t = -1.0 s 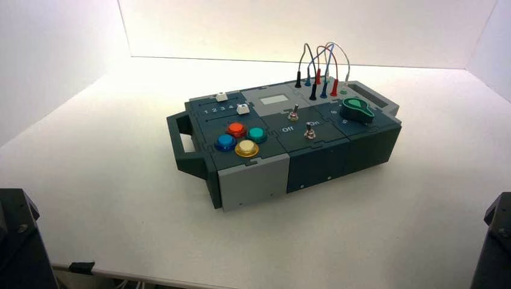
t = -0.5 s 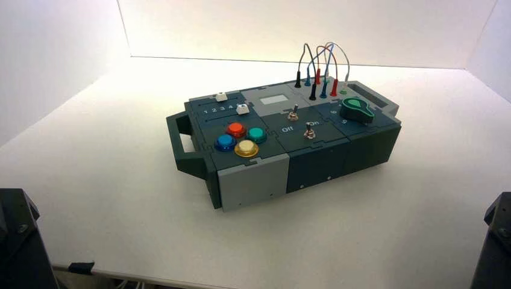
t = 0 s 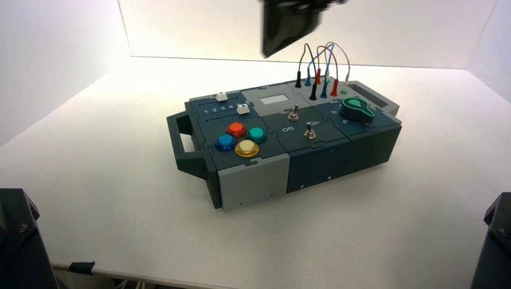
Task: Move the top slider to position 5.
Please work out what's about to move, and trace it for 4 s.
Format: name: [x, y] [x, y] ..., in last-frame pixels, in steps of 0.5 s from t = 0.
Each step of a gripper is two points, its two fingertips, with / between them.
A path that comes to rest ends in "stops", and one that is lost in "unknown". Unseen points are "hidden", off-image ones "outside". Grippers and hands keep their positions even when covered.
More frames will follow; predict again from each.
white slider knob: [221, 97] [221, 97] [221, 97] [221, 97] [223, 97] [227, 96] [229, 95] stops
robot's right gripper: [264, 57]/[265, 57] [216, 97]/[216, 97] [203, 94]/[204, 94] [205, 97]/[205, 97] [213, 97]/[213, 96] [219, 96]/[219, 96] [227, 97]/[227, 97] [223, 68]/[223, 68] [241, 74]/[241, 74]

